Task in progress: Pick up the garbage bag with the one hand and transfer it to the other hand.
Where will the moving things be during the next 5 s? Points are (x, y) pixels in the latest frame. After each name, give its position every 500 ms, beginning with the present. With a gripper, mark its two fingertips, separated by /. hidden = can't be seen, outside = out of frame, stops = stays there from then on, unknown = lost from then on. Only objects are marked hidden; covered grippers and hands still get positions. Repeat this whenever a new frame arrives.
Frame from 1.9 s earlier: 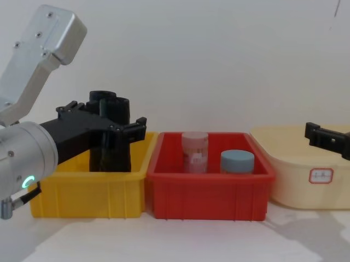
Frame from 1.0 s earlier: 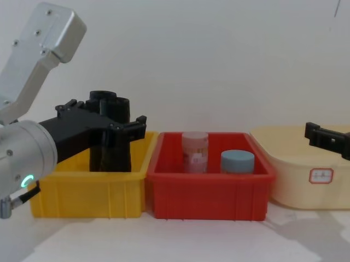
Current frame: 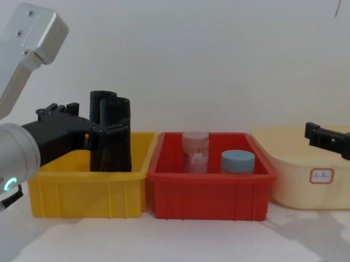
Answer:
black garbage bag roll: (116, 151) (116, 151) (116, 151) (116, 151) (116, 140) (126, 86) (181, 67) (232, 52) (260, 58) (276, 61) (279, 61)
robot's left gripper: (82, 107)/(129, 124) (88, 110)/(132, 124) (97, 112)/(139, 125) (112, 114)/(138, 120) (116, 102)/(134, 107) (133, 47)/(148, 52) (182, 10)/(198, 16) (246, 10)/(263, 15) (276, 14)/(293, 18) (285, 16)/(303, 19) (288, 16)/(306, 19)
robot's right gripper: (306, 125)/outside (306, 125)/outside (306, 125)/outside (306, 125)/outside (306, 125)/outside (306, 125)/outside (306, 125)/outside (306, 125)/outside (306, 125)/outside (306, 125)/outside (294, 104)/(346, 96)

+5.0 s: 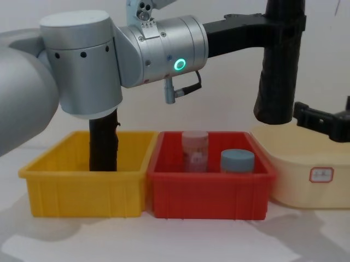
black garbage bag roll: (279, 61) (281, 62) (281, 62) (281, 62) (281, 62) (281, 62) (283, 61) (288, 60) (299, 59) (336, 66) hidden
robot's left gripper: (288, 16)/(306, 19) (289, 16)/(307, 19) (289, 16)/(307, 19) (289, 16)/(307, 19) (289, 16)/(307, 19) (289, 16)/(307, 20) (286, 15)/(311, 20) (277, 14)/(321, 22) stops
robot's right gripper: (294, 104)/(346, 96) (270, 96)/(321, 88) (257, 97)/(306, 89) (252, 95)/(301, 87) (247, 93)/(295, 85) (246, 88)/(283, 82) (255, 84)/(280, 80) (259, 83)/(284, 80) (271, 85)/(296, 82) (313, 89)/(336, 87) outside

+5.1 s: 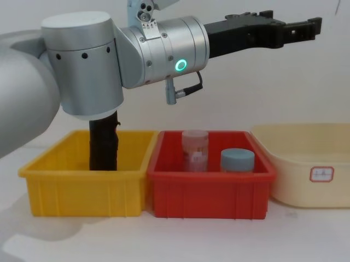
toothpick jar with blue lid: (237, 176) (237, 176) (237, 176) (237, 176) (237, 176) (237, 176) (237, 176) (237, 176) (237, 170) (236, 161) (236, 153)
robot's left gripper: (276, 14)/(322, 22) (269, 12)/(316, 21) (231, 2)/(279, 12) outside outside outside outside outside stops
robot's right gripper: outside outside (331, 77)/outside (275, 94)/(318, 77) (236, 129)/(277, 111) (231, 154)/(271, 138) (230, 160)/(269, 146) (222, 160)/(261, 146) (218, 161)/(257, 148) (219, 159)/(247, 150) (221, 141)/(247, 134)

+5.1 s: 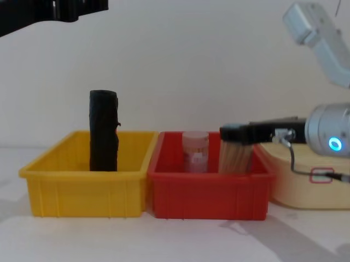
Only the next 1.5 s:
toothpick jar with blue lid: (236, 151) (262, 102) (298, 115) (316, 163)
robot's right gripper: (222, 131)/(249, 125) (252, 68)/(280, 66) (289, 69)/(319, 65) (301, 103)/(343, 92)

